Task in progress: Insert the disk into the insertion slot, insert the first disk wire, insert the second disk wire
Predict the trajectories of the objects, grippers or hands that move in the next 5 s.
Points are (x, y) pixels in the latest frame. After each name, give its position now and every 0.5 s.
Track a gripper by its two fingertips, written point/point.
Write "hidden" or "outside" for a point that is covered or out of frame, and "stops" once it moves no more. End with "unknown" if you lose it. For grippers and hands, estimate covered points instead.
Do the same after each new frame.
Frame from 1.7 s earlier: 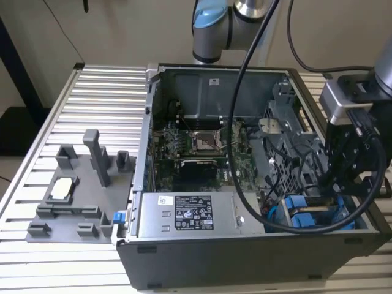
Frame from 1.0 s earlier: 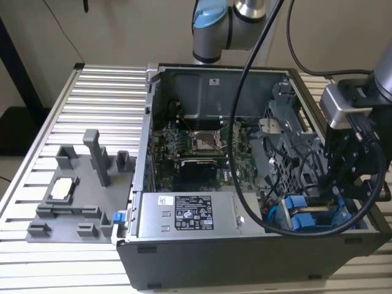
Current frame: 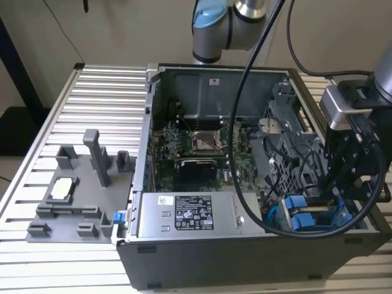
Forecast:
gripper: (313, 185)/(314, 190) (312, 186)/(314, 190) (312, 186)/(314, 190) (311, 187)/(313, 191) (311, 188)/(312, 192) (311, 187)/(313, 192) (316, 179)/(319, 187) (322, 171)/(326, 179) (327, 166)/(330, 173) (326, 165)/(330, 173) (323, 160)/(327, 168)

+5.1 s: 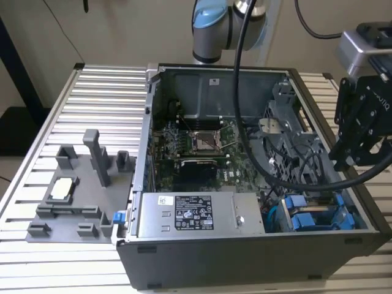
gripper: (323, 159)/(326, 166) (320, 153)/(323, 160) (317, 151)/(320, 158) (313, 151)/(316, 158) (307, 151)/(309, 158) (299, 152)/(302, 159) (292, 152)/(295, 159) (288, 153)/(290, 161) (288, 153)/(290, 161) (288, 157)/(290, 164) (286, 158)/(288, 164)

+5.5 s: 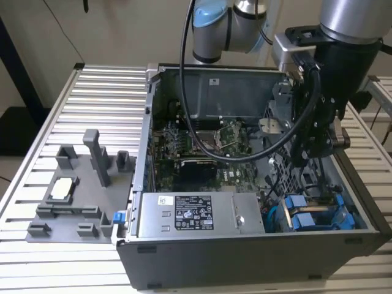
gripper: (284, 157)/(287, 164) (284, 158)/(287, 164) (282, 157)/(285, 164) (282, 155)/(284, 161) (281, 154)/(284, 161) (280, 155)/(283, 161) (278, 155)/(281, 161) stops

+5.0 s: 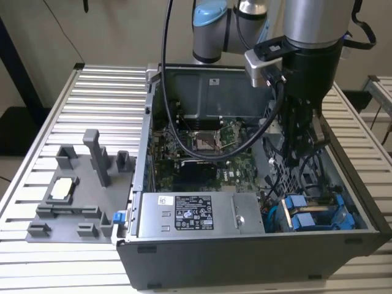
black disk wire with white tag: (277, 153) (277, 153) (277, 153) (277, 153) (278, 153) (279, 153) (282, 155) (286, 158) (290, 162) (292, 164) (293, 166)
gripper: (277, 158)/(280, 164) (277, 158)/(280, 164) (277, 159)/(280, 165) (277, 161)/(279, 163) (278, 161)/(279, 164) (280, 162)/(281, 165) (285, 166)/(286, 168) (289, 172)/(291, 174) (294, 179)/(296, 181) (299, 186)/(300, 188) (298, 184)/(299, 187)

